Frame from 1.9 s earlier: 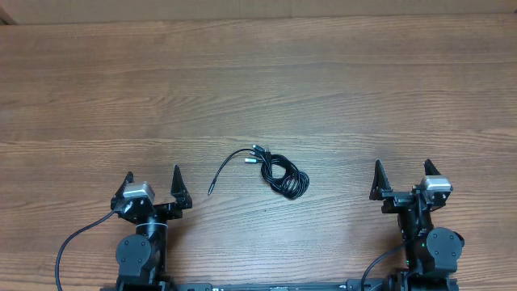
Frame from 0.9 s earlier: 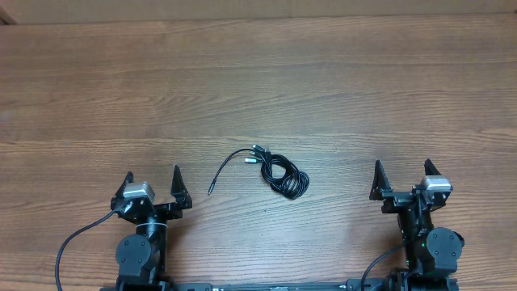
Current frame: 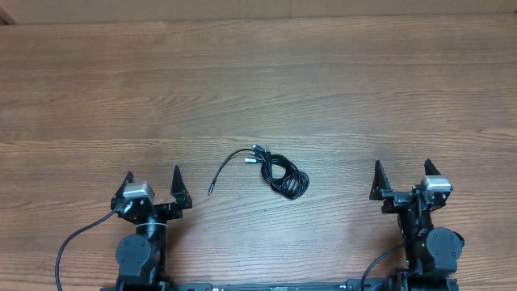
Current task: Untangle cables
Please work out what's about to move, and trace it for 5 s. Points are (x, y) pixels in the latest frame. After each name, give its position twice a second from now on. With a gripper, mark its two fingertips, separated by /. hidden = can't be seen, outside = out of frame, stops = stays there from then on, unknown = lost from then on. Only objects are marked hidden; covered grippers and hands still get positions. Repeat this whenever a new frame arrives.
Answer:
black cable bundle: (278, 171) (278, 171) (278, 171) (278, 171) (278, 171) (278, 171) (278, 171) (278, 171) (278, 171) (278, 177) (282, 162)
robot's left gripper: (134, 174)/(176, 167) (134, 174)/(176, 167) (134, 174)/(176, 167) (148, 171)/(190, 171) (152, 171)/(195, 176) (156, 163)/(199, 165) (207, 162)/(242, 162) (241, 181)/(272, 177) (253, 181)/(279, 175) (266, 176)/(267, 176) (267, 156)/(267, 155)

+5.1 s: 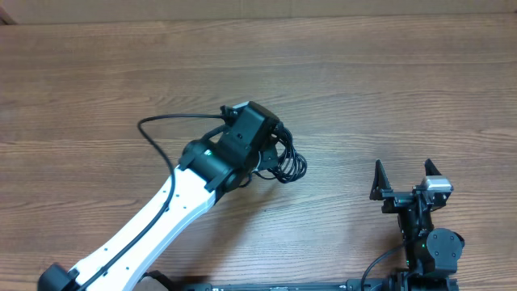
black cable bundle: (283, 158) (276, 164) (294, 157) (327, 152) (347, 153) (343, 150) (346, 160) (351, 161) (344, 152) (338, 142) (335, 139)
robot's left gripper: (263, 151)/(263, 151) (261, 159)/(261, 159) (271, 138)/(271, 138) (311, 135)/(311, 136) (332, 143)/(332, 143) (329, 138)/(329, 138) (338, 158)/(338, 158) (337, 150)/(338, 150) (326, 135)/(326, 135) (320, 130)/(321, 130) (315, 134)/(315, 134)
robot's right gripper: (380, 161)/(425, 160) (375, 161)/(413, 161) (355, 174)/(378, 164) (346, 200)/(345, 173) (346, 196)/(344, 175) (345, 194)/(345, 173) (345, 184)/(347, 171) (344, 180)/(344, 180) (338, 202)/(341, 183) (339, 198)/(346, 170) (342, 184)/(350, 167)

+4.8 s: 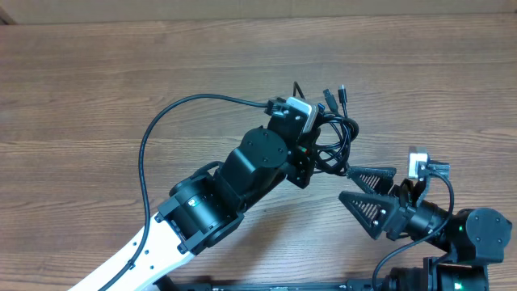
black cable bundle: (334, 136) (338, 143) (343, 150) (343, 152) (337, 145) (341, 154) (350, 157) (356, 149) (357, 147) (355, 147) (354, 139)
robot's left gripper: (317, 130)/(317, 130) (307, 139)/(307, 139) (325, 146)/(325, 146) (328, 137)/(328, 137) (320, 131)/(320, 131) (330, 144)/(330, 144) (339, 145)/(340, 146) (343, 141)/(343, 141) (346, 141)/(346, 141) (316, 110)/(353, 146) (320, 103)/(336, 156)
robot's right gripper: (341, 192)/(347, 169) (347, 171)/(355, 166) (343, 180)/(351, 167) (343, 178)/(352, 168) (343, 180)/(351, 168) (343, 180)/(351, 168) (343, 179)/(351, 167) (344, 175)/(352, 166) (341, 175)/(347, 166) (342, 174)/(342, 174) (341, 167)/(341, 167)

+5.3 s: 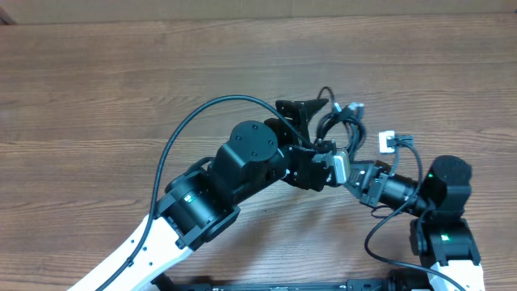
black cable bundle: (341, 134) (315, 145) (308, 153) (304, 153) (298, 152) (295, 155) (291, 149) (283, 137) (280, 135) (294, 142) (295, 173)
robot's left gripper: (325, 102)/(333, 154) (308, 101)/(312, 143) (291, 91)/(303, 127) (294, 104)/(303, 132) (242, 92)/(250, 98) (245, 117)/(246, 117) (252, 119)/(252, 119) (246, 118)/(246, 118) (246, 119)/(246, 119) (282, 124)/(282, 124) (256, 153)/(292, 160)
robot's right gripper: (328, 166)/(328, 166) (309, 170)/(309, 170) (309, 169)/(309, 169) (306, 171)/(306, 171) (306, 171)/(306, 171) (307, 171)/(308, 171) (313, 165)/(313, 165) (305, 165)/(322, 162) (334, 162)/(361, 174) (340, 171)/(364, 181) (341, 181)/(366, 194)

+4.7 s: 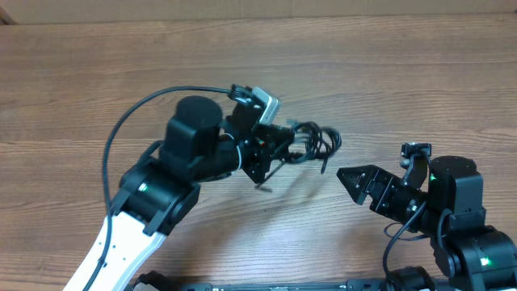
black cable bundle: (309, 145) (284, 198) (284, 198) (284, 198) (284, 198) (274, 192) (295, 161) (314, 143) (327, 170) (334, 160) (340, 150)
robot's left gripper: (292, 134)/(292, 135) (243, 152)/(283, 155) (238, 170)/(276, 179) (242, 177)/(269, 191) (239, 178)/(264, 191) (252, 183)/(252, 183) (293, 147)/(293, 147) (305, 133)/(305, 133) (322, 160)/(322, 160) (332, 166)/(332, 167) (285, 112)/(300, 123)
robot's right gripper: (340, 174)/(364, 185) (340, 187)/(369, 202) (345, 189)/(377, 205) (345, 188)/(377, 204) (345, 186)/(377, 202) (345, 184)/(377, 200) (345, 183)/(377, 199) (344, 182)/(377, 194) (332, 175)/(363, 156) (334, 175)/(335, 173) (351, 145)/(351, 145)

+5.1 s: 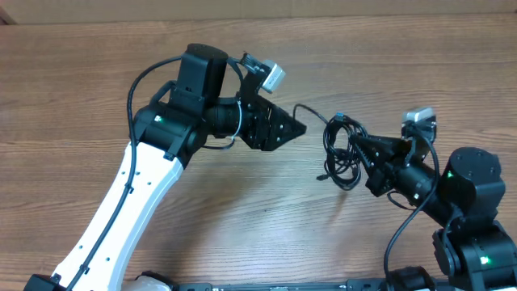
black cable bundle: (342, 148) (341, 138) (338, 135) (337, 140) (331, 147) (330, 152) (329, 155) (327, 155) (328, 156) (324, 159) (312, 160)
robot's left gripper: (288, 116)/(303, 127) (294, 129)/(319, 139) (313, 128)/(332, 136) (323, 129)/(323, 129) (298, 122)/(298, 122) (277, 115)/(291, 113) (298, 128)/(322, 147) (304, 132)/(325, 154) (289, 119)/(318, 139) (309, 124)/(323, 159) (328, 145)/(329, 146)
robot's right gripper: (354, 137)/(354, 137) (359, 117)/(359, 117) (350, 121)/(350, 121) (345, 127)/(345, 127) (337, 134)/(337, 134) (334, 140)/(334, 140) (334, 141)/(334, 141) (331, 135)/(331, 135) (326, 143)/(326, 143) (326, 144)/(326, 144) (328, 139)/(328, 139)

